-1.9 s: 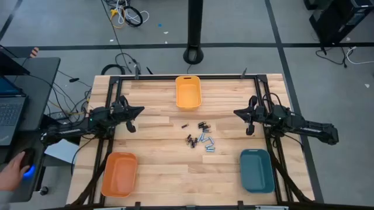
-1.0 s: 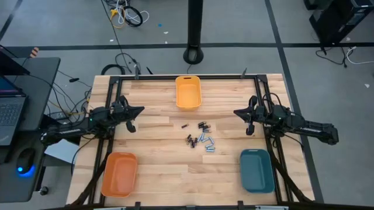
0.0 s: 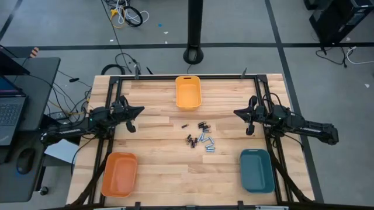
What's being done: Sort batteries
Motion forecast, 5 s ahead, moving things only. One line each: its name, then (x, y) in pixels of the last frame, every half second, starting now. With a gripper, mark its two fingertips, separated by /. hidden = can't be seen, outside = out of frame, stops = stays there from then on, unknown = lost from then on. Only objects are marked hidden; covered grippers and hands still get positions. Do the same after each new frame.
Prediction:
robot's right gripper: (233, 112)/(234, 111) (233, 112)/(234, 111) (235, 107)/(235, 106) (237, 105)/(237, 104) (242, 100)/(242, 99) (223, 106)/(224, 103) (210, 121)/(211, 114) (208, 135)/(209, 127) (208, 134)/(208, 132) (204, 133)/(204, 132) (209, 134)/(209, 133)

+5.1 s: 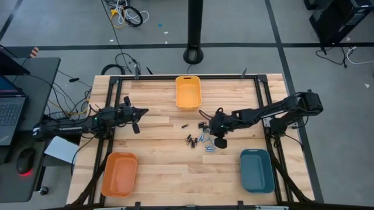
dark blue-green battery: (207, 131) (207, 131) (207, 131) (207, 131) (206, 131) hidden (185, 100) (185, 95) (187, 95) (189, 98) (191, 100)
robot's right gripper: (210, 134)/(210, 133) (209, 135)/(210, 133) (209, 134)/(210, 129) (209, 135)/(210, 130) (210, 133)/(210, 132) (205, 132)/(204, 130) (190, 104)/(190, 102) (189, 96)/(189, 94) (190, 99)/(191, 97) (191, 99)/(191, 96) (191, 98)/(191, 92)

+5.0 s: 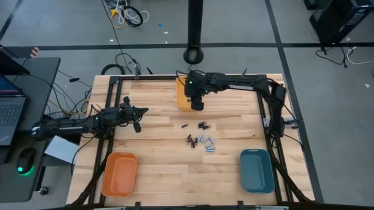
robot's right gripper: (191, 98)/(191, 92) (197, 108)/(197, 107) (199, 111)/(199, 110) (207, 129)/(207, 124) (207, 137)/(206, 131) (205, 142)/(204, 137) (206, 141)/(206, 138) (203, 137)/(203, 136) (206, 138)/(206, 137) (235, 154)/(235, 152) (248, 165)/(249, 163)

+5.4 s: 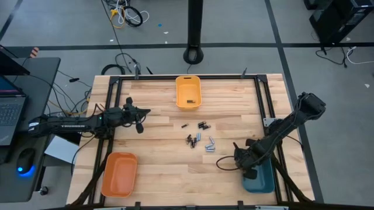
robot's right gripper: (247, 163)/(247, 162) (256, 165)/(256, 159) (224, 145)/(224, 143) (213, 140)/(216, 137) (211, 141)/(214, 137) (212, 139)/(213, 138) (219, 140)/(219, 139) (248, 157)/(248, 156) (250, 165)/(250, 164) (252, 163)/(252, 162) (251, 168)/(251, 163)

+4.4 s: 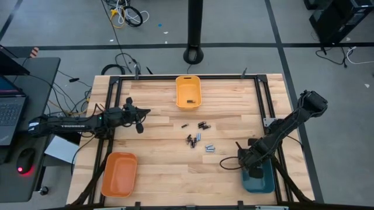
light blue battery: (209, 146) (209, 146) (209, 146) (209, 146) (209, 146) hidden hidden hidden (200, 154) (189, 166) (182, 175)
robot's left gripper: (151, 111)/(151, 111) (151, 111)/(151, 111) (151, 111)/(151, 111) (151, 110)/(151, 111) (151, 110)/(151, 111) (151, 110)/(151, 111) (151, 111)/(151, 111) (151, 111)/(151, 111) (151, 111)/(151, 111) (153, 117)/(153, 118) (156, 146)/(155, 146)
robot's right gripper: (252, 163)/(252, 162) (252, 167)/(253, 163) (251, 159)/(252, 153) (219, 145)/(219, 140) (212, 146)/(211, 141) stops

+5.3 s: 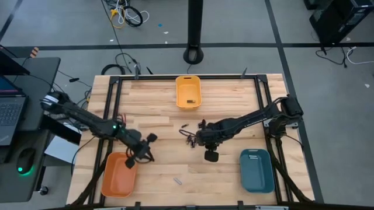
light blue battery: (178, 181) hidden hidden (168, 192) (171, 189) (173, 184) hidden (179, 178) (182, 179) (187, 182) (192, 184)
robot's left gripper: (154, 162)/(154, 162) (160, 186)/(159, 187) (169, 207)/(169, 208) (174, 202)/(173, 202) (165, 192)/(165, 192) (172, 181)/(170, 187) (177, 173)/(174, 179) (177, 175)/(176, 178) (180, 175)/(179, 177) (183, 178)/(182, 178) (172, 177)/(172, 177)
robot's right gripper: (207, 147)/(207, 146) (204, 147)/(204, 146) (204, 145)/(204, 145) (204, 149)/(204, 148) (204, 154)/(204, 154) (198, 157)/(198, 157) (198, 156)/(198, 156) (197, 156)/(197, 156) (195, 159)/(195, 158) (193, 171)/(193, 171) (194, 176)/(195, 172)

